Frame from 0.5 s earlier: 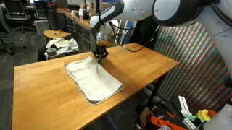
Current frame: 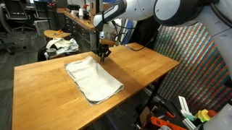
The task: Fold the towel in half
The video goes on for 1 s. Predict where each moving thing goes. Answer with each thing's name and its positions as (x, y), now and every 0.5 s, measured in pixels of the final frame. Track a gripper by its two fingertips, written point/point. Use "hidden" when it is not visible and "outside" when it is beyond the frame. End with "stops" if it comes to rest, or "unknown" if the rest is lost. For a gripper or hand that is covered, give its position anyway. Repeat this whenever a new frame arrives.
gripper: (103, 62)/(101, 62) (106, 60)/(104, 60) (116, 63)/(114, 64)

